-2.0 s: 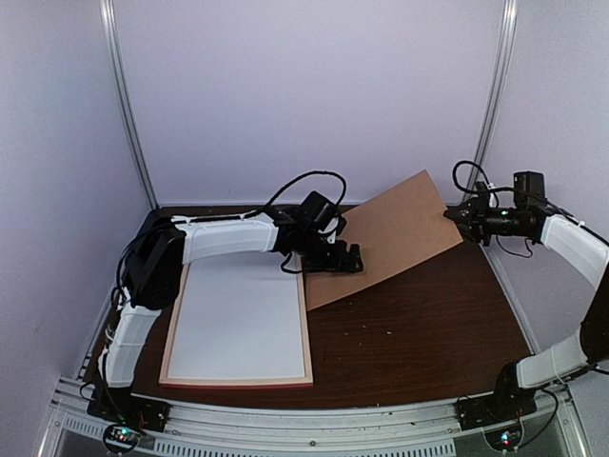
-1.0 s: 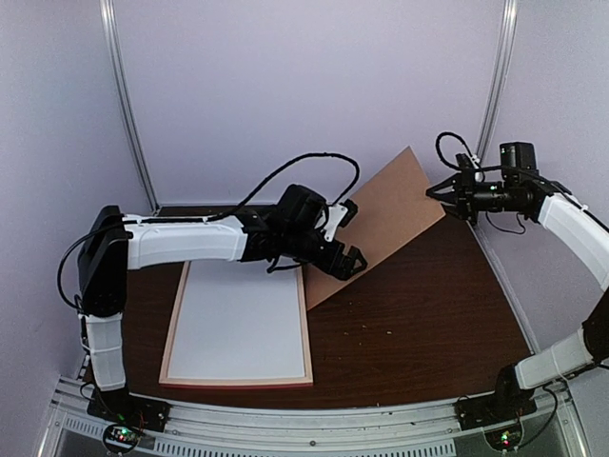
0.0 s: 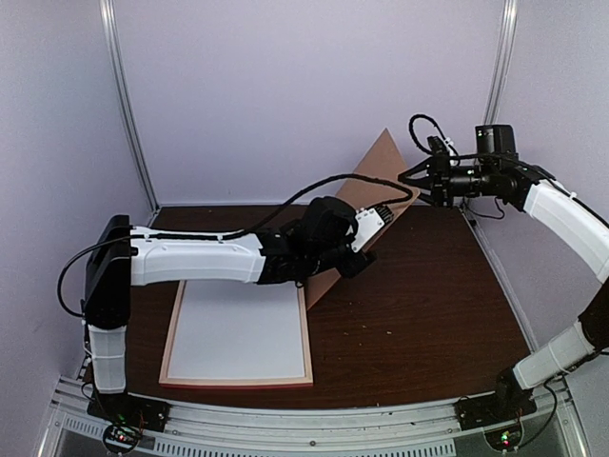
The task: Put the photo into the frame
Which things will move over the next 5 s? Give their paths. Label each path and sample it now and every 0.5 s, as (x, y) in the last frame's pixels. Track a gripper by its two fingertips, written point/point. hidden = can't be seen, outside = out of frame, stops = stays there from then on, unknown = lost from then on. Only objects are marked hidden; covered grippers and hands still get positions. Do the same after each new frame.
brown backing board: (356, 221) (357, 218) (358, 211) (349, 201) (333, 200) (287, 202) (222, 206) (184, 220) (183, 218) (186, 218) (196, 216)
robot's left gripper: (355, 228)/(372, 252) (360, 232)/(369, 244) (364, 219)/(368, 224) (363, 201)/(365, 203) (324, 159)/(325, 160) (271, 152)/(272, 152) (180, 151)/(181, 151) (152, 168)/(152, 168) (151, 166)/(151, 166) (153, 166)/(154, 166) (156, 162)/(157, 162)
robot's right gripper: (398, 180)/(402, 189) (396, 176)/(400, 187) (415, 169)/(421, 181) (432, 161)/(439, 175) (435, 167)/(443, 180) (429, 183)/(438, 195) (376, 244)/(390, 250) (304, 296)/(320, 294) (298, 313)/(312, 309) (296, 313)/(310, 309) (297, 312)/(307, 309)

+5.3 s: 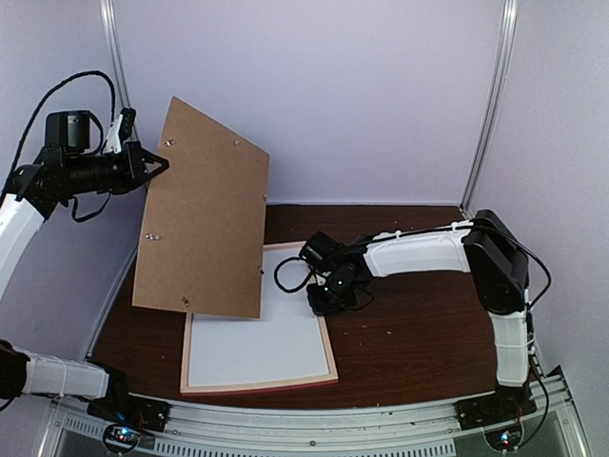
brown backing board: (203, 215) (225, 224) (240, 232) (257, 261) (272, 279) (285, 292) (288, 293) (292, 292) (294, 294) (294, 297) (294, 299)
wooden picture frame: (256, 320) (286, 323) (290, 319) stops
robot's left gripper: (167, 165)/(167, 164) (183, 170)/(183, 170) (192, 180)/(192, 179) (209, 212)/(209, 212) (232, 235)/(232, 234) (238, 247)/(238, 247) (240, 249)/(241, 249) (244, 247)/(244, 246) (246, 250)/(246, 249) (246, 254)/(246, 253) (246, 255)/(246, 255)
robot's right gripper: (317, 311)/(326, 309) (353, 315)/(359, 314) (353, 312)/(360, 313) (352, 279)/(370, 284) (373, 264)/(391, 269) (371, 267)/(391, 271) (369, 267)/(394, 272) (366, 273)/(392, 279) (366, 274)/(392, 280) (365, 277)/(391, 283) (364, 280)/(390, 285)

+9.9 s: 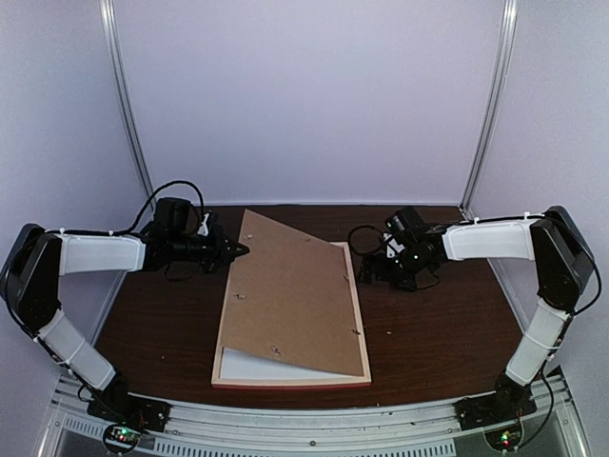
brown backing board: (290, 296) (290, 296) (290, 296) (290, 299) (291, 304) (293, 306) (293, 307) (293, 307) (293, 308) stops
robot's left gripper: (247, 251)/(247, 250) (248, 251)/(248, 250) (248, 253)/(249, 252) (247, 260)/(249, 257) (246, 270)/(249, 265) (245, 276)/(249, 270) (245, 276)/(249, 270) (245, 276)/(249, 271) (245, 277)/(249, 271) (243, 285)/(249, 277) (241, 293)/(251, 282)
robot's right gripper: (358, 280)/(390, 287) (358, 282)/(389, 288) (355, 283)/(386, 289) (341, 288)/(371, 291) (328, 307)/(357, 306) (327, 323)/(356, 321) (329, 331)/(358, 328) (329, 333)/(358, 331) (329, 332)/(359, 333) (329, 319)/(361, 317) (303, 311)/(332, 310)

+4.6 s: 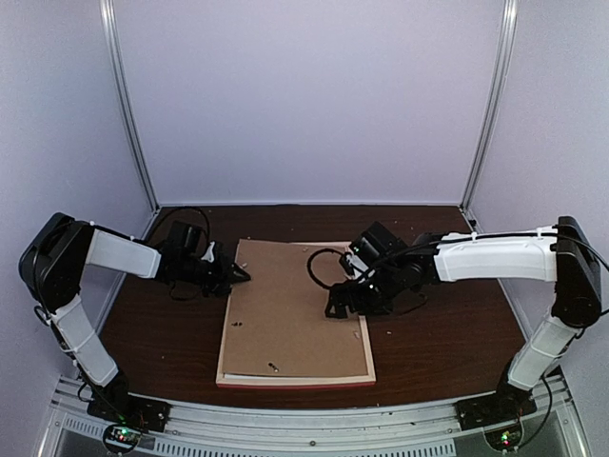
robot's left gripper: (242, 286)/(250, 278) (241, 294)/(251, 283) (242, 295)/(254, 285) (242, 295)/(256, 287) (241, 295)/(258, 289) (239, 295)/(258, 291) (237, 294)/(257, 291) (237, 294)/(257, 291) (236, 294)/(257, 291) (234, 293)/(255, 290) (224, 283)/(247, 282)
robot's right gripper: (325, 314)/(357, 313) (299, 312)/(328, 311) (297, 305)/(328, 304) (336, 281)/(368, 282) (338, 289)/(369, 290) (337, 291)/(367, 292) (335, 287)/(365, 289) (301, 295)/(329, 296) (297, 300)/(325, 303) stops

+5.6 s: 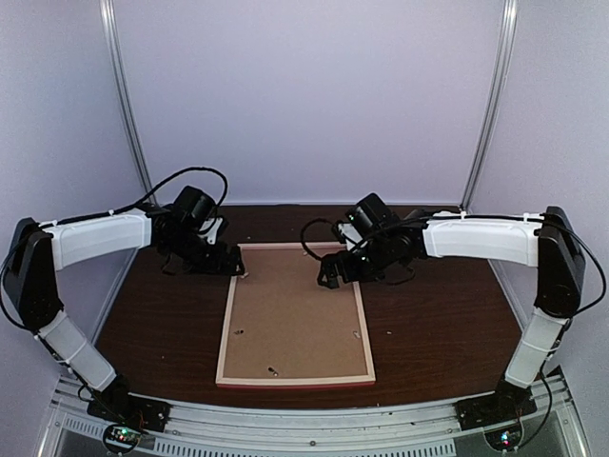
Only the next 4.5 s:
brown backing board: (295, 315) (296, 316) (297, 316) (301, 318) (311, 323) (311, 324) (306, 326) stops
wooden picture frame: (295, 317) (296, 317) (297, 317) (301, 319) (311, 324) (311, 327) (306, 328) stops
robot's left gripper: (211, 271)/(243, 271) (217, 288)/(243, 288) (227, 298)/(242, 298) (237, 305)/(245, 305) (246, 310)/(253, 310) (246, 310)/(252, 310) (238, 309)/(243, 309) stops
robot's right gripper: (320, 281)/(354, 277) (341, 289)/(374, 285) (339, 300)/(368, 297) (343, 308)/(371, 305) (355, 314)/(382, 312) (360, 297)/(393, 295) (360, 281)/(391, 277) (361, 290)/(391, 286) (362, 294)/(388, 290) (362, 293)/(382, 290)

